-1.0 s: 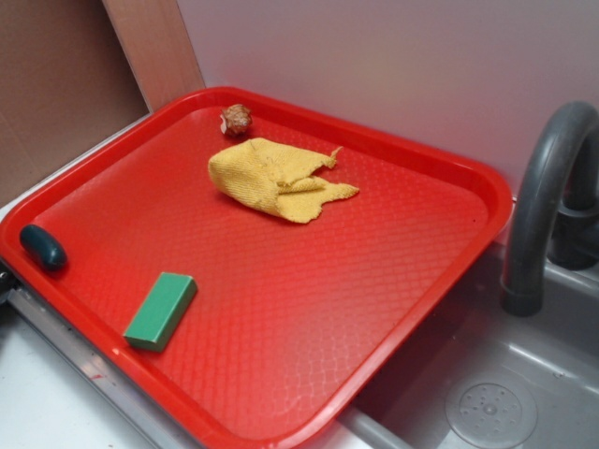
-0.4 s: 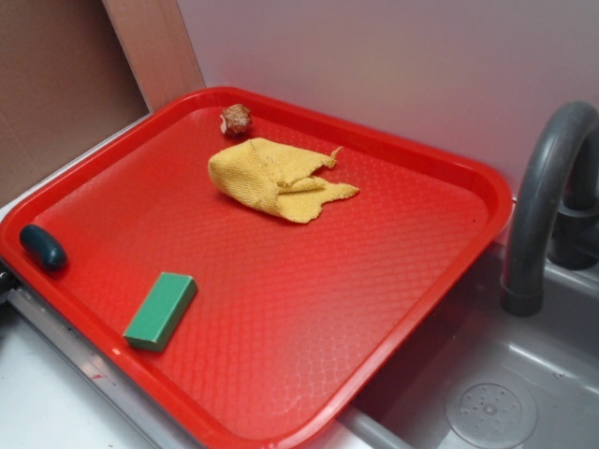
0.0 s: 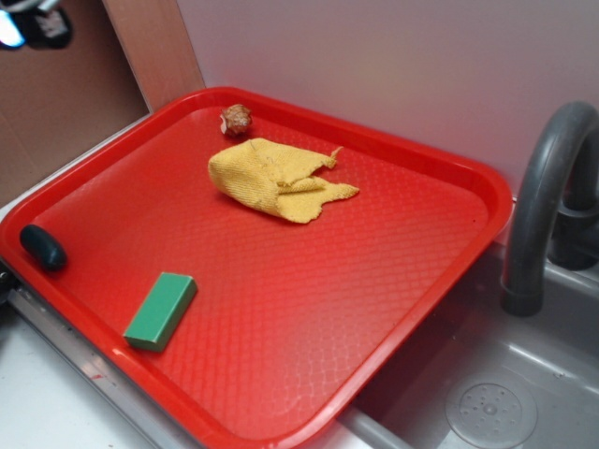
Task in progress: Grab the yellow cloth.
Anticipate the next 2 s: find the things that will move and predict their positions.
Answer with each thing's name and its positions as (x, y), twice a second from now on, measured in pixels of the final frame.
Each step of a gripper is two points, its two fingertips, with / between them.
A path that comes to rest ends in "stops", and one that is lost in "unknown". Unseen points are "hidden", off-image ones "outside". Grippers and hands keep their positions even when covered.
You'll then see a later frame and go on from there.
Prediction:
yellow cloth: (274, 179) (274, 179) (275, 179) (277, 181) (210, 155)
robot's right gripper: (1, 39)/(42, 34) (131, 117)/(176, 108) (203, 167)/(247, 160) (229, 171)/(261, 171) (180, 141)/(197, 147)

